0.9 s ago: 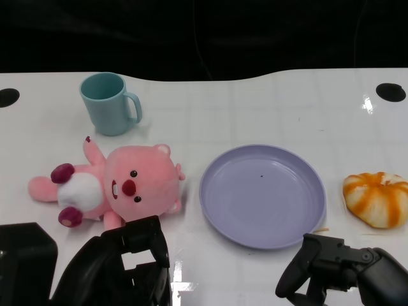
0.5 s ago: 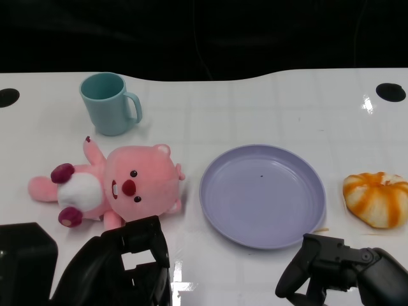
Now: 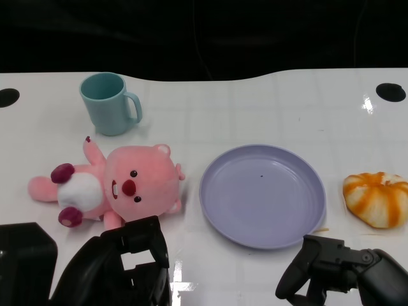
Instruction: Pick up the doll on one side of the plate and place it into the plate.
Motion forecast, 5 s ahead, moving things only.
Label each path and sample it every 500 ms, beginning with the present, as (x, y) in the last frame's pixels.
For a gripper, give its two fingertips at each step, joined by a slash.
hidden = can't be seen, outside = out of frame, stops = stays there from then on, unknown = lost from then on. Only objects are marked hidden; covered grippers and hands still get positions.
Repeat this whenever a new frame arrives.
pink plush doll: (115, 185) (115, 185) (115, 185) (115, 185) (115, 185) (115, 185) (115, 184) (114, 178) (115, 177) (119, 182) (143, 181)
left gripper: (166, 281)/(167, 266) (164, 279)/(165, 265) (165, 254)/(168, 212) (148, 230)/(146, 157) (120, 212)/(119, 123) (112, 218)/(109, 134) (106, 216)/(105, 150) (104, 204)/(104, 157) (106, 200)/(106, 159) (110, 203)/(109, 162) (133, 200)/(132, 159)
right gripper: (289, 298)/(279, 296) (289, 298)/(279, 296) (280, 299)/(270, 296) (278, 297)/(268, 295) (278, 297)/(268, 295) (278, 298)/(268, 296) (278, 299)/(268, 297) (280, 303)/(269, 300) stops

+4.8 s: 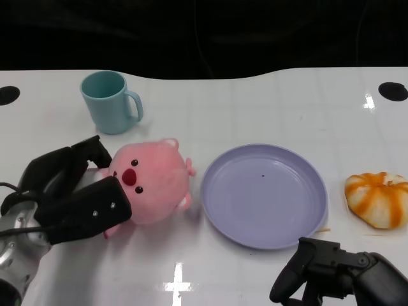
pink plush doll: (121, 185) (175, 174) (228, 164) (251, 166) (252, 177) (253, 188) stops
left gripper: (113, 205)/(112, 164) (162, 193)/(161, 151) (212, 181)/(211, 138) (233, 178)/(233, 126) (235, 180)/(236, 114) (237, 181)/(239, 102) (216, 209)/(220, 141) (188, 243)/(196, 193) (166, 271)/(175, 237) (164, 277)/(166, 255) (163, 281)/(160, 265)

